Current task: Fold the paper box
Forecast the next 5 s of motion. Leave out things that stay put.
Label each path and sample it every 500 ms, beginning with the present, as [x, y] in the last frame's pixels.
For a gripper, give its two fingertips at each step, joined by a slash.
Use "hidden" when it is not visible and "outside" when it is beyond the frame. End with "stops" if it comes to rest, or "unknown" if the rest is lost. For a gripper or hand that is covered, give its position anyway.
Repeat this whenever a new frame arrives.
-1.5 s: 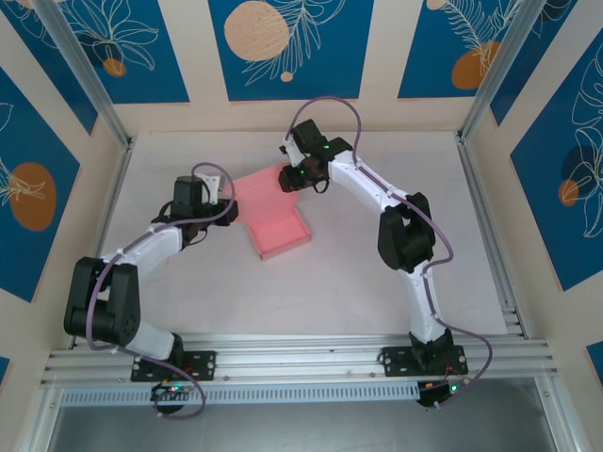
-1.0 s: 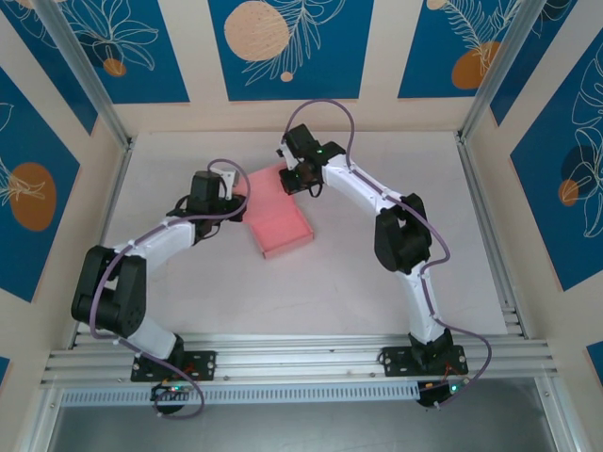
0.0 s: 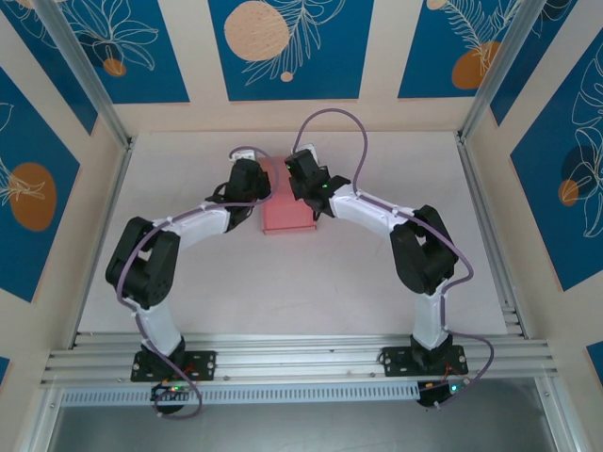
pink paper box: [285, 197] [286, 199] [287, 202] [285, 214] [282, 226] [281, 234] [281, 241] [281, 248] stops
robot's left gripper: [261, 177]/[261, 177] [265, 171]/[265, 171] [268, 192]/[268, 192] [264, 203]/[267, 203] [261, 224]/[269, 224] [245, 244]/[267, 246] [234, 232]/[257, 234] [261, 194]/[273, 196] [278, 217]/[284, 219] [280, 231]/[284, 232] [281, 238]/[284, 239]
robot's right gripper: [307, 176]/[308, 176] [309, 175]/[309, 175] [313, 192]/[314, 192] [311, 202]/[312, 202] [308, 211]/[308, 211] [305, 217]/[306, 217] [307, 221]/[308, 221] [305, 227]/[307, 226] [303, 243]/[314, 239] [308, 248]/[324, 242] [333, 250]/[361, 248]

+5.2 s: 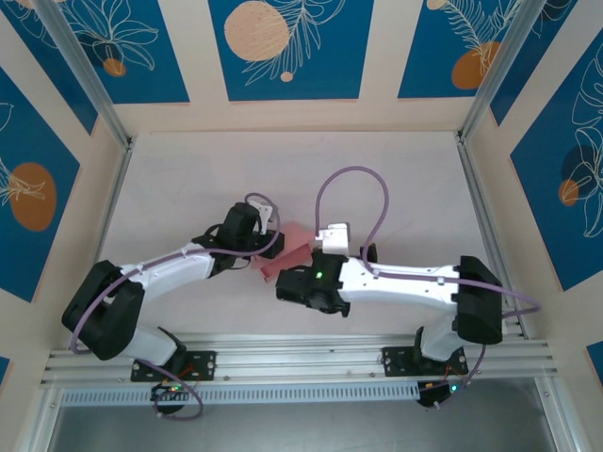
pink paper box: [283, 251] [284, 251] [283, 250] [278, 250] [272, 250] [268, 250] [267, 250] [266, 249] [265, 246] [264, 242] [264, 236]
robot's left gripper: [280, 239]/[284, 240] [279, 246]/[283, 247] [280, 246]/[283, 247] [267, 239]/[277, 241] [238, 252]/[256, 253] [234, 256]/[251, 255] [236, 256]/[251, 253] [230, 258]/[252, 254] [210, 259]/[237, 251] [228, 257]/[242, 250] [236, 243]/[241, 240]
robot's right gripper: [335, 244]/[367, 243] [341, 213]/[376, 219] [303, 223]/[323, 223] [299, 235]/[318, 235] [295, 237]/[312, 237] [294, 243]/[312, 243] [285, 237]/[306, 238] [278, 247]/[295, 248] [276, 247]/[293, 248] [276, 247]/[293, 248] [276, 240]/[291, 246]

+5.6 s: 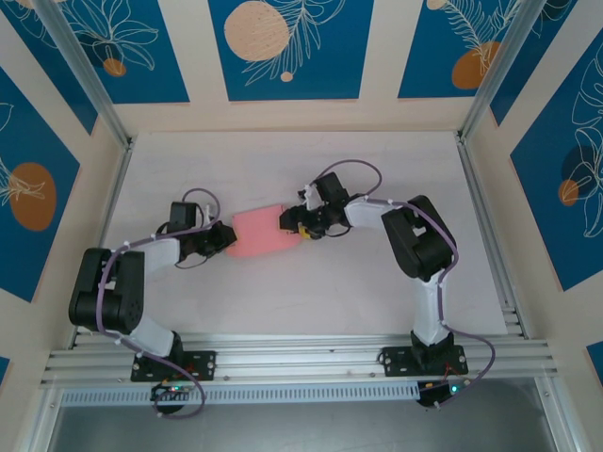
pink paper box: [261, 232] [260, 231] [261, 231] [263, 234] [275, 235] [287, 237] [299, 238] [297, 239] [295, 243] stops
robot's left gripper: [235, 240]/[236, 239] [234, 239]/[235, 239] [236, 239]/[237, 239] [220, 236]/[235, 226] [257, 222]/[276, 255] [277, 234]/[286, 263] [283, 242]/[286, 252] [278, 236]/[281, 246] [274, 248]/[277, 256] [277, 245]/[279, 253] [277, 241]/[280, 252]
robot's right gripper: [280, 227]/[295, 233] [278, 216]/[291, 223] [276, 219]/[283, 223] [283, 221]/[289, 226] [308, 220]/[313, 228] [317, 228]/[322, 237] [317, 227]/[325, 241] [342, 206]/[355, 222] [325, 212]/[343, 213] [311, 220]/[327, 214] [311, 225]/[326, 215]

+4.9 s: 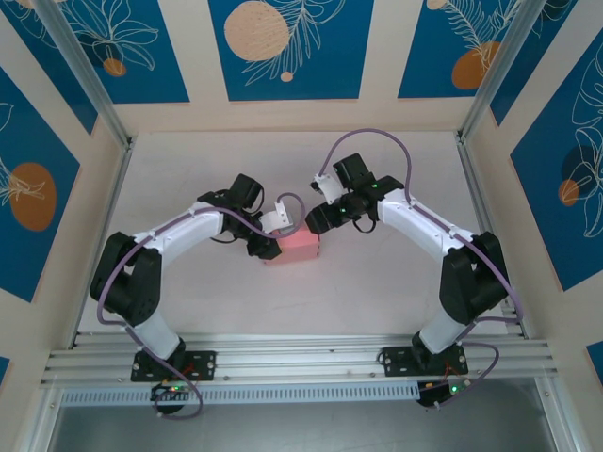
pink paper box: [291, 245] [290, 244] [292, 240] [292, 239] [292, 238] [293, 238] [293, 237] stops
robot's right gripper: [310, 224]/[326, 215] [311, 227]/[322, 220] [317, 220]/[325, 216] [314, 221]/[319, 220] [313, 220]/[319, 219] [313, 222]/[320, 221] [315, 221]/[316, 221] [315, 218]/[316, 218] [316, 217]/[316, 217] [320, 216]/[320, 216] [321, 216]/[322, 216]

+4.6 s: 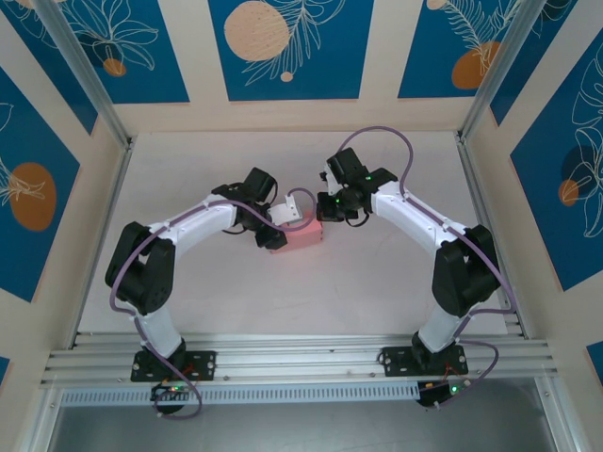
robot's left gripper: [280, 232]/[283, 242] [280, 232]/[284, 241] [279, 232]/[283, 241] [276, 224]/[286, 245] [267, 210]/[280, 229] [247, 227]/[258, 236] [251, 224]/[260, 230] [254, 224]/[261, 227] [255, 224]/[261, 227] [257, 220]/[259, 221] [258, 220]/[258, 220]

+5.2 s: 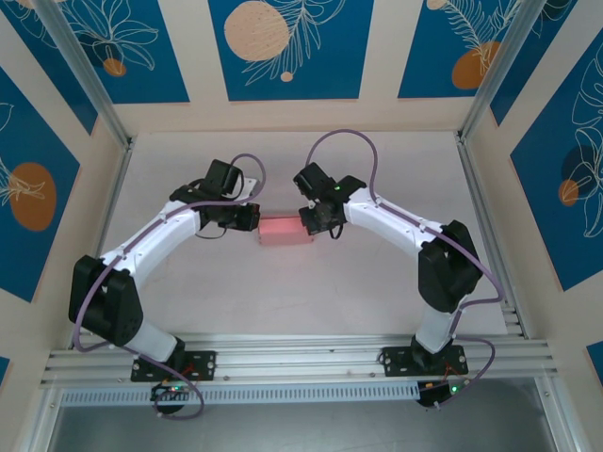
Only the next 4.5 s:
robot's left gripper: [256, 221]/[256, 221] [256, 221]/[256, 221] [252, 221]/[257, 222] [247, 216]/[257, 219] [254, 217]/[254, 217] [259, 216]/[260, 216] [263, 213]/[263, 213] [265, 212]/[265, 212] [261, 209]/[261, 209] [260, 208]/[260, 208]
robot's right gripper: [313, 224]/[317, 223] [304, 216]/[324, 206] [293, 226]/[312, 200] [289, 237]/[302, 209] [291, 236]/[303, 213] [291, 234]/[302, 214] [294, 232]/[305, 214] [294, 229]/[305, 212] stops

